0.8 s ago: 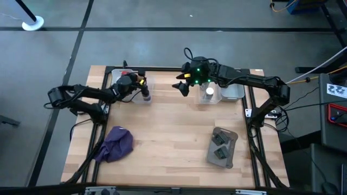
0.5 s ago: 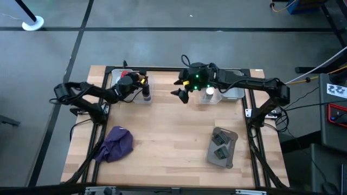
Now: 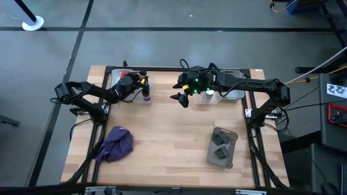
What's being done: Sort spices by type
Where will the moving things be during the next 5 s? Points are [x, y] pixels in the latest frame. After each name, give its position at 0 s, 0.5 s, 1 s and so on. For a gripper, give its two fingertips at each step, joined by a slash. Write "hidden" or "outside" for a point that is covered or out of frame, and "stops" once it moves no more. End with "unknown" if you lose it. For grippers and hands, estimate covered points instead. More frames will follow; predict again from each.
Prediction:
robot's left gripper: [144, 76]/[148, 78] [143, 75]/[149, 78] [143, 75]/[149, 78] [139, 67]/[145, 71] [138, 80]/[142, 86] [141, 94]/[142, 101] [139, 100]/[140, 108] [135, 96]/[136, 104] stops
robot's right gripper: [170, 97]/[173, 88] [170, 97]/[173, 88] [170, 97]/[173, 88] [176, 93]/[178, 83] [200, 86]/[204, 76] [216, 97]/[218, 88] [226, 101]/[226, 93] [222, 112]/[221, 103] [218, 106]/[220, 98] stops

